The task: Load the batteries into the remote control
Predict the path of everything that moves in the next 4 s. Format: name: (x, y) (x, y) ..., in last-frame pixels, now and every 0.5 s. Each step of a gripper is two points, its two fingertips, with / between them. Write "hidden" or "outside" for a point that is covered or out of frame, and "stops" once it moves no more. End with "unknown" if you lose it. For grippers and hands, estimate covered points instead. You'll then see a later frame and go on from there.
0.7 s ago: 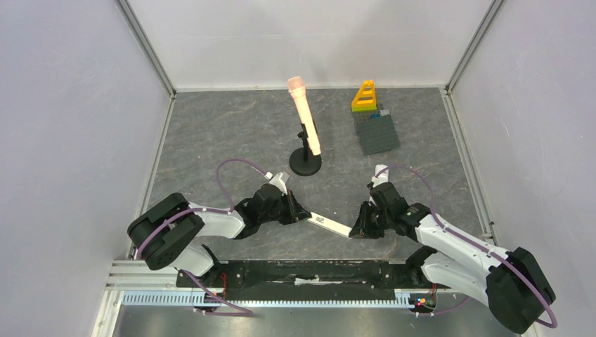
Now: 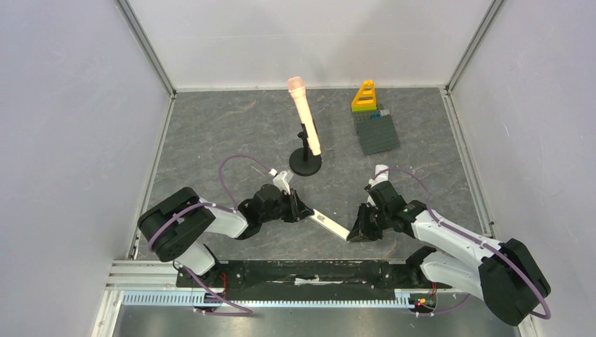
slim white remote control: (330, 224) (330, 224) (335, 227) (337, 227) (337, 226) (337, 226) (347, 205) (350, 188) (349, 187)
robot's left gripper: (312, 213)/(314, 213) (312, 214)/(317, 215) (314, 211)/(315, 211) (308, 211)/(322, 215) (277, 192)/(294, 194) (259, 195)/(277, 196) (254, 196)/(272, 197) (249, 193)/(269, 192) (229, 198)/(249, 196)
robot's right gripper: (348, 239)/(350, 240) (348, 239)/(350, 239) (346, 237)/(352, 239) (344, 216)/(363, 216) (332, 232)/(347, 218) (336, 229)/(343, 219) (352, 203)/(358, 201) (343, 186)/(357, 183) (354, 163)/(382, 163)

